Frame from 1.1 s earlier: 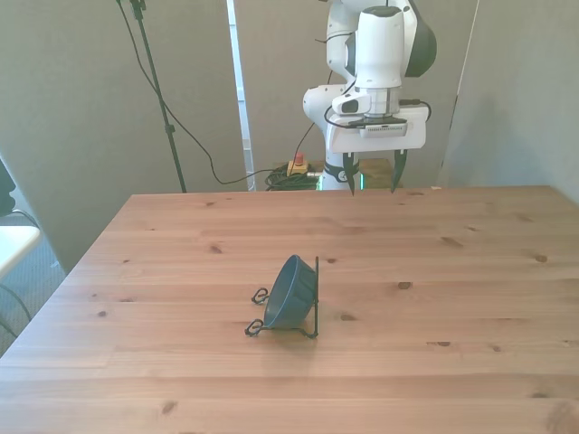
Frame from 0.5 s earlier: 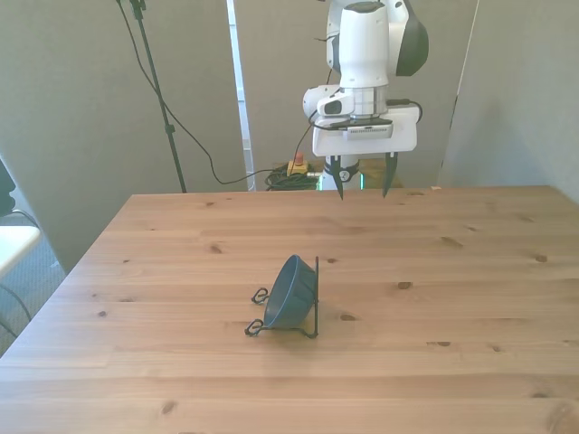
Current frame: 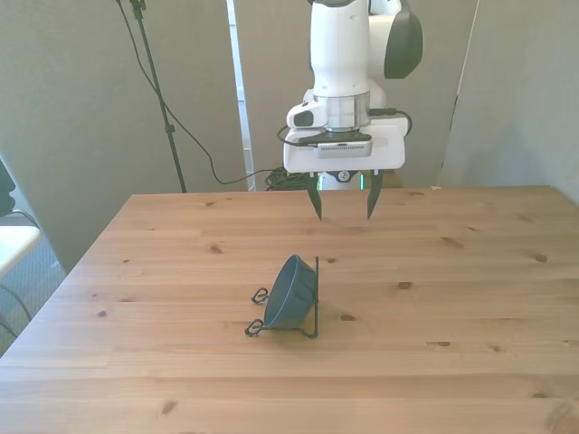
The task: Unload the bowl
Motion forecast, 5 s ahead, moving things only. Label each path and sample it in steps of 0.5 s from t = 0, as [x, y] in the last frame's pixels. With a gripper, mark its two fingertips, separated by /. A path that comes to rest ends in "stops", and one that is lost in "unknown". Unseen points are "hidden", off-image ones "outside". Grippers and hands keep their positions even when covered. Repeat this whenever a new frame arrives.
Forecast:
dark blue bowl: [290, 293] [290, 293] [290, 293] [290, 293] [290, 293] [290, 293] [290, 293] [290, 293] [284, 290] [265, 285] [247, 265]
gripper: [321, 216]/[365, 215] [299, 222]/[345, 222] [281, 226]/[327, 226] [285, 258]/[332, 251] [288, 270]/[334, 257] [287, 270]/[331, 255] [290, 275]/[327, 260] [300, 270]/[315, 264] [308, 271]/[310, 269] [287, 267]/[290, 266] [271, 251]/[271, 251]

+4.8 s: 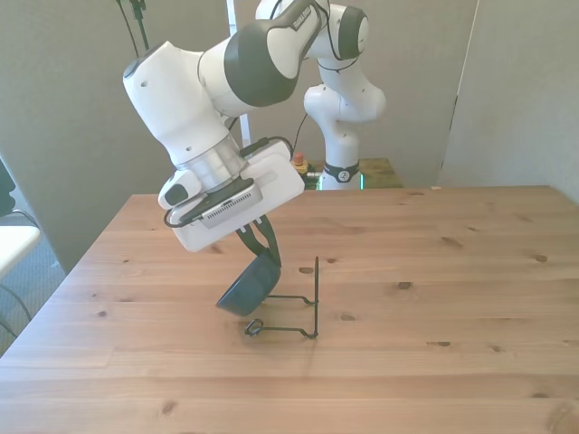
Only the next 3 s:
dark blue bowl: [250, 284] [256, 238] [307, 210] [328, 219] [327, 233] [324, 237] [324, 237]
gripper: [277, 263]/[277, 263] [279, 214]/[279, 214] [339, 190]/[339, 190] [347, 209]/[347, 209] [345, 219]/[345, 219] [336, 224]/[350, 222] [329, 213]/[361, 211]

